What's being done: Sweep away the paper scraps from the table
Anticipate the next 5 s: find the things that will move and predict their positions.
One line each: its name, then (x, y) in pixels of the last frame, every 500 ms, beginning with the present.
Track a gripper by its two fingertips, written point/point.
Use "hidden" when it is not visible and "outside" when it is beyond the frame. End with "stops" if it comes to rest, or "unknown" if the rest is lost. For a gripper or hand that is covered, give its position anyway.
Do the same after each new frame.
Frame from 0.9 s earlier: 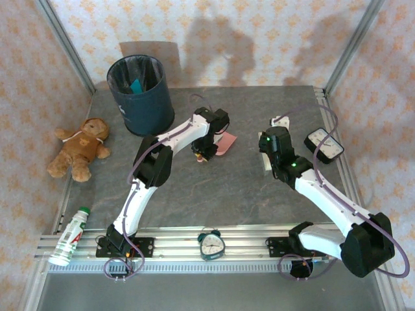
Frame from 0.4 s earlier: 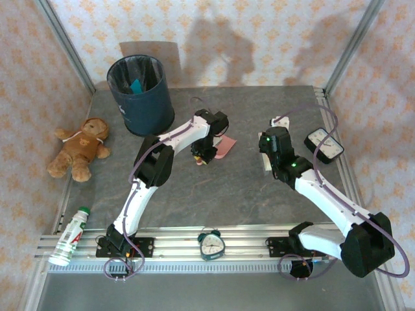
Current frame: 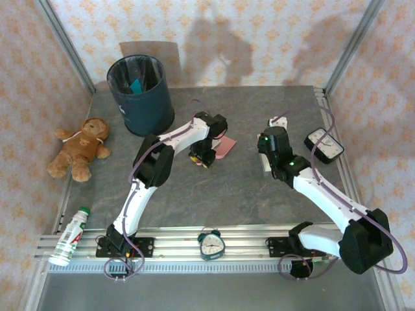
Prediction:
wooden hand brush: (267, 153) (260, 139) hidden hidden hidden hidden hidden (220, 139) (220, 139) (221, 139) (224, 139)
robot's left gripper: (197, 161)/(205, 166) (193, 150)/(204, 156) (177, 150)/(190, 153) (175, 153)/(188, 155) (174, 154)/(187, 156) (174, 156)/(187, 158) (174, 156)/(187, 158) (173, 158)/(186, 160) (174, 161)/(187, 163) (173, 161)/(186, 163) (167, 158)/(181, 160)
robot's right gripper: (267, 134)/(272, 134) (256, 121)/(262, 120) (236, 115)/(241, 113) (218, 120)/(222, 116) (212, 123)/(216, 120) (207, 130)/(210, 126) (206, 141)/(211, 134) (203, 149)/(209, 139) (203, 153)/(209, 143) (201, 160)/(206, 148) (203, 166)/(208, 154)

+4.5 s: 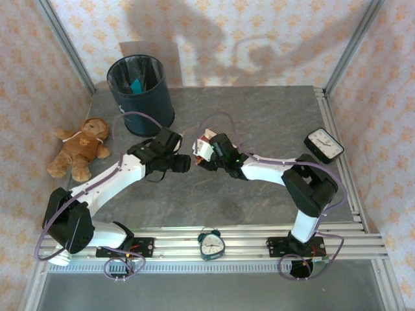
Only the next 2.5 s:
robot's left gripper: (173, 162)/(186, 163) (167, 158)/(181, 160) (143, 143)/(160, 145) (127, 140)/(145, 141) (121, 144)/(140, 143) (129, 145)/(147, 145)
robot's right gripper: (201, 160)/(206, 148) (202, 166)/(208, 154) (214, 159)/(223, 148) (253, 142)/(267, 139) (281, 147)/(296, 148) (288, 143)/(302, 147)

